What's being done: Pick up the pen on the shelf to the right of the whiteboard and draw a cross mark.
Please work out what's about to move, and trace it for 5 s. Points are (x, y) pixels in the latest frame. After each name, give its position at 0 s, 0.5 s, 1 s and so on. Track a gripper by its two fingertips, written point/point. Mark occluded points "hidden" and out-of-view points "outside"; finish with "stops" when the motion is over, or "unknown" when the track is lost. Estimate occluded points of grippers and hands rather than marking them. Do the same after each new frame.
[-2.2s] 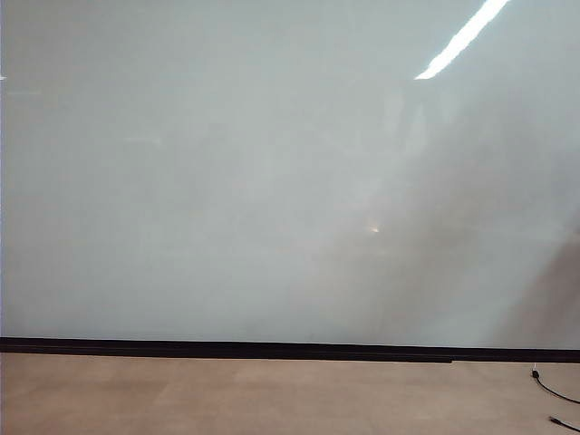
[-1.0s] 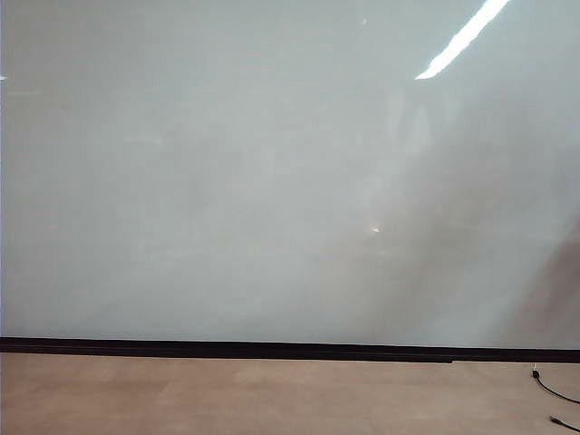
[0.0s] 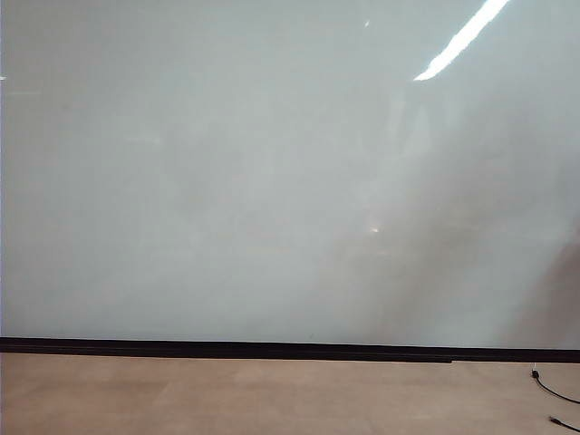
white marker pen: hidden hidden hidden hidden hidden hidden hidden hidden hidden (348, 84) (300, 73)
robot's right gripper: outside outside outside outside outside outside outside outside (471, 97)/(477, 99) (352, 72)/(356, 76) (309, 67)/(313, 71)

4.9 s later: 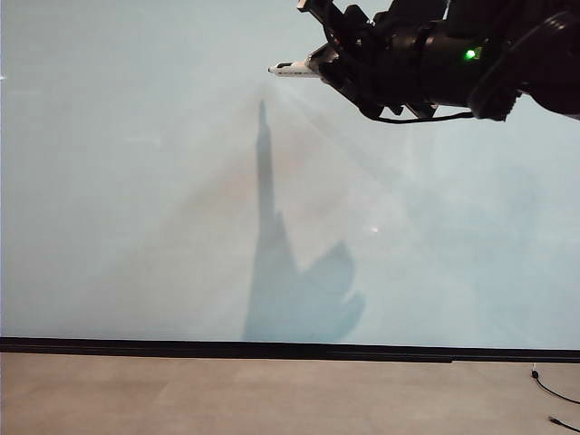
white marker pen: (301, 70) (295, 83) (312, 108) (349, 138) (379, 159) (340, 139) (310, 145) (292, 149) (290, 145) (302, 124) (321, 109)
robot's right gripper: (309, 64)/(314, 68) (306, 78)/(311, 81) (322, 101)/(327, 104) (365, 132)/(370, 135) (398, 157)/(403, 160) (295, 105)/(301, 106) (296, 125)/(300, 123) (299, 138)/(303, 136) (301, 132)/(305, 130) (312, 110)/(317, 108) (330, 94)/(334, 92)

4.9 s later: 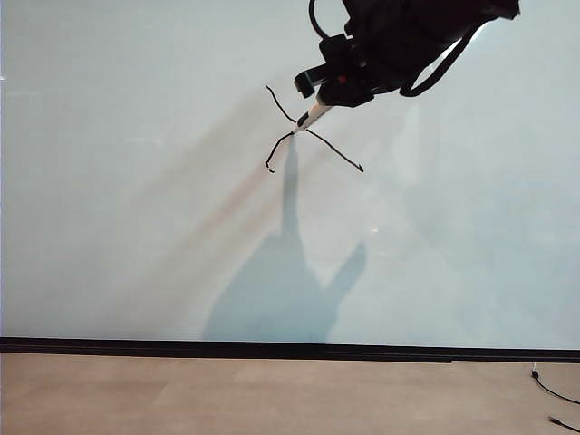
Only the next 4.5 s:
white marker pen: (315, 113) (357, 80) (376, 63) (392, 15) (519, 28) (559, 72) (571, 98) hidden hidden hidden
robot's right gripper: (326, 99)/(330, 97) (364, 65)/(369, 63) (384, 46)/(388, 44) outside outside outside outside outside stops

